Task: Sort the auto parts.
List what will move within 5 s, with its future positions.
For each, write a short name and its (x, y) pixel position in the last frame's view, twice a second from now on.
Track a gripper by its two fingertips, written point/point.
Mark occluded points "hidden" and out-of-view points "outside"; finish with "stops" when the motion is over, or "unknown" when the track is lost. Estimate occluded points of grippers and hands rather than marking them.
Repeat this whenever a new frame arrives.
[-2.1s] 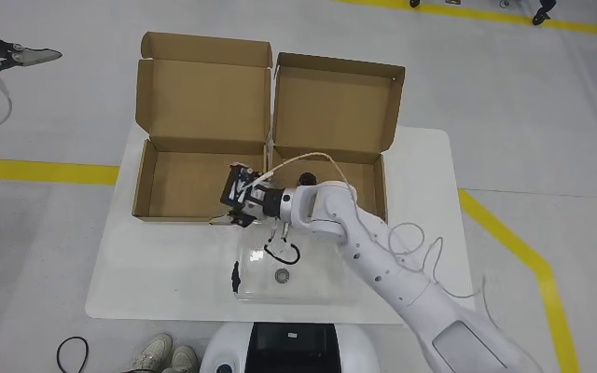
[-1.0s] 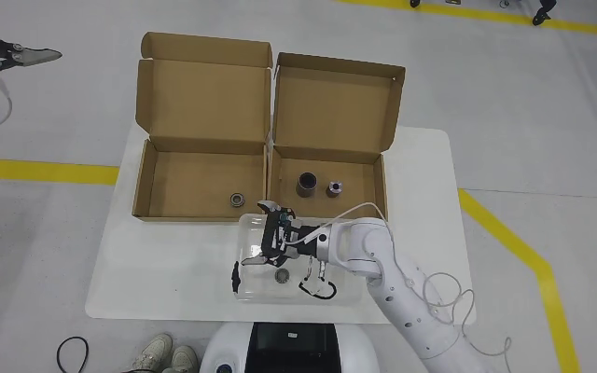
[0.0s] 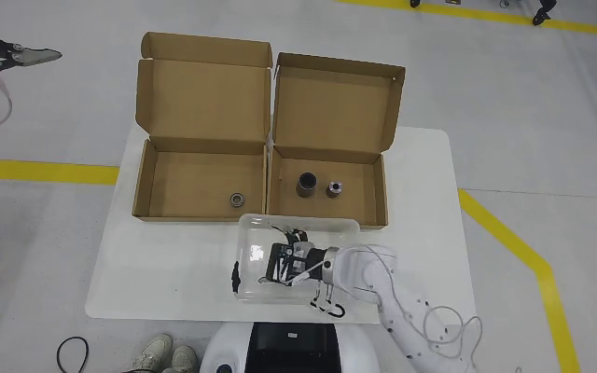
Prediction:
tapered roller bearing: hidden hidden hidden hidden hidden hidden hidden hidden (262, 242) (254, 209) (255, 171)
robot's right gripper: (261, 284)/(275, 223) (277, 283)/(282, 237) (280, 286)/(277, 252) (283, 289)/(278, 252) (277, 279)/(276, 235) (278, 289)/(275, 253) (276, 278)/(275, 259) (269, 267)/(269, 259) (258, 248)/(260, 239) (251, 214)/(254, 201) (257, 158)/(263, 139)

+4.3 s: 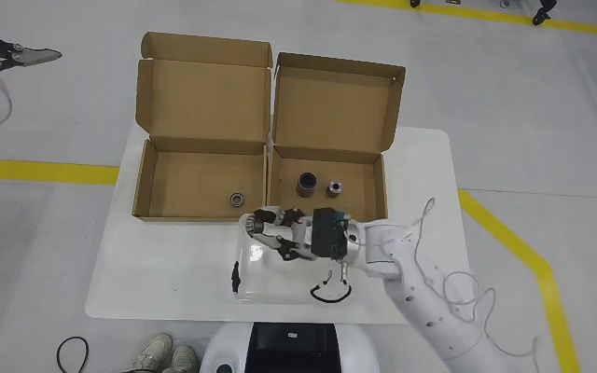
tapered roller bearing: (254, 225) (255, 186) (256, 148) (242, 138) (214, 164) (203, 172) hidden hidden hidden hidden hidden
robot's right gripper: (251, 234)/(253, 223) (254, 175)/(258, 159) (263, 143)/(270, 119) (233, 173)/(238, 150) (208, 178)/(212, 160) (195, 183)/(199, 172) (207, 178)/(210, 170) (227, 181)/(231, 174) (231, 186)/(235, 179) (215, 200)/(230, 170) (194, 217)/(207, 178)

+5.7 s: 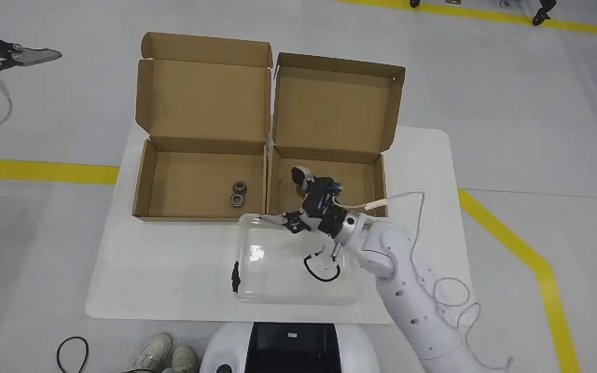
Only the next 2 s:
robot's right gripper: (261, 221)/(293, 169) (323, 216)/(363, 179) (380, 229)/(423, 206) (412, 242)/(457, 223) (415, 242)/(460, 224)

